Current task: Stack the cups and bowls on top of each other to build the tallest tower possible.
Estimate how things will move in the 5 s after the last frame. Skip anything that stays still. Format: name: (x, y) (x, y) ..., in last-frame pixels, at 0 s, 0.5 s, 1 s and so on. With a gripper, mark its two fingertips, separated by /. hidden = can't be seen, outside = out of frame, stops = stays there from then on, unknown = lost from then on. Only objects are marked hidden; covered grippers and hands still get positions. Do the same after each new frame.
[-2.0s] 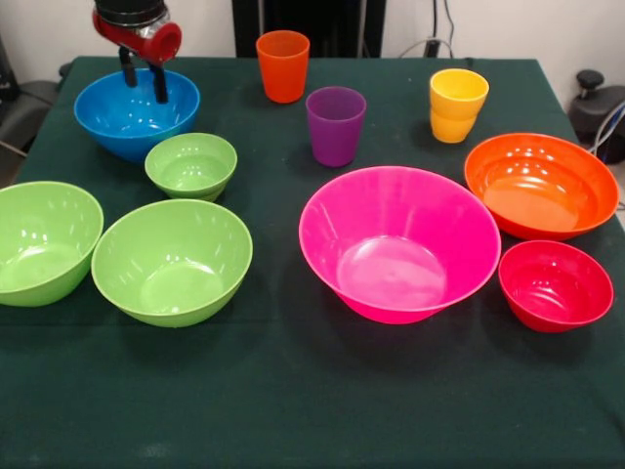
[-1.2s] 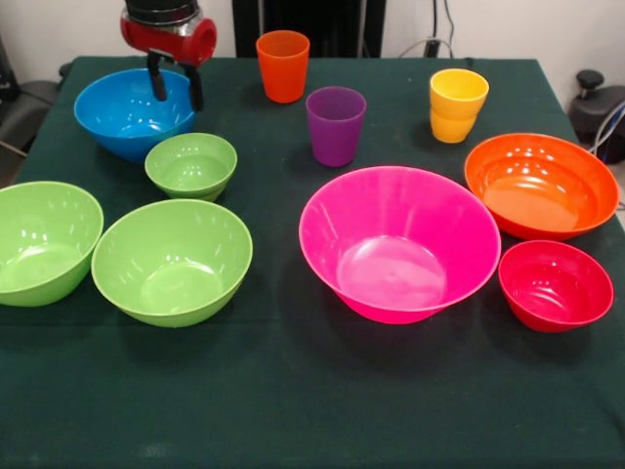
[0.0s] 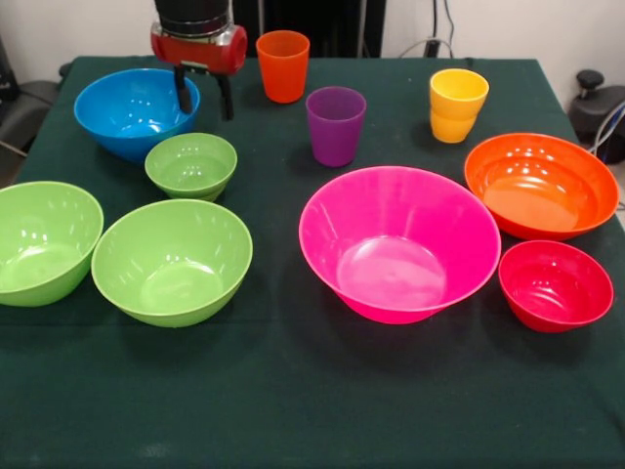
blue bowl: (137, 115) (148, 105) (143, 106) stops
red and black gripper: (186, 111)/(228, 118) (202, 119)/(243, 124) (193, 119)/(234, 123) (161, 107)/(203, 112) (178, 111)/(221, 118) (193, 119)/(238, 126) (185, 120)/(230, 126) (169, 115)/(214, 121) (163, 112)/(209, 119) (163, 111)/(208, 118) (167, 115)/(212, 121)

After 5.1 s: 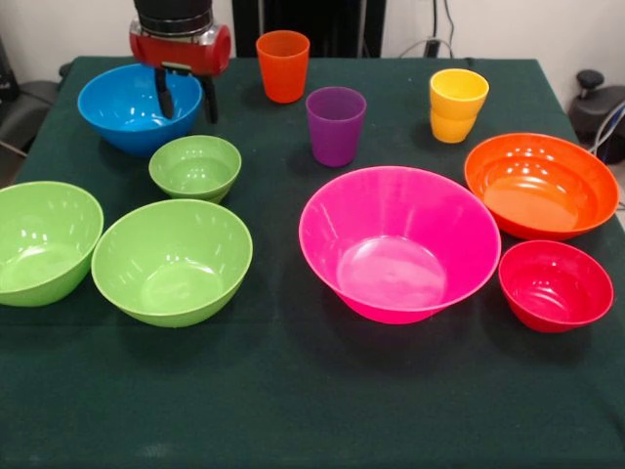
blue bowl: (140, 109) (140, 109) (140, 109) (140, 109) (140, 109) (140, 109) (145, 107) (158, 101) (171, 96) (153, 104) (144, 108)
red and black gripper: (168, 116)/(213, 122) (178, 127)/(222, 132) (165, 123)/(209, 130) (144, 109)/(187, 117) (144, 94)/(186, 103) (157, 87)/(199, 97) (163, 87)/(202, 98) (176, 92)/(213, 103) (187, 97)/(223, 108) (166, 95)/(202, 106) (147, 93)/(185, 104)

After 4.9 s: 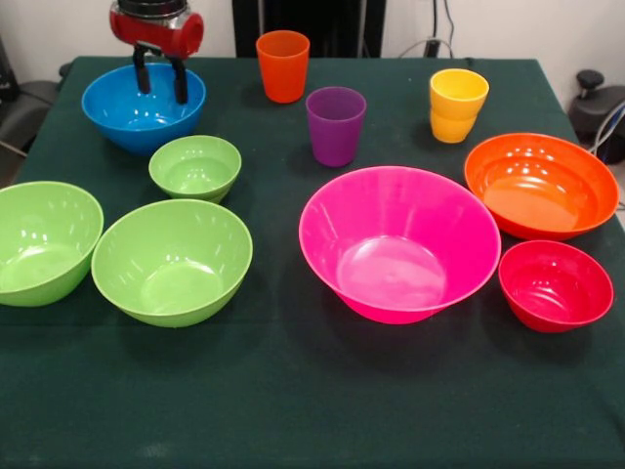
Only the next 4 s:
red and black gripper: (145, 92)/(183, 103) (155, 100)/(195, 107) (167, 106)/(209, 112) (181, 111)/(223, 117) (197, 119)/(240, 124) (195, 120)/(238, 125) (177, 114)/(219, 120) stops

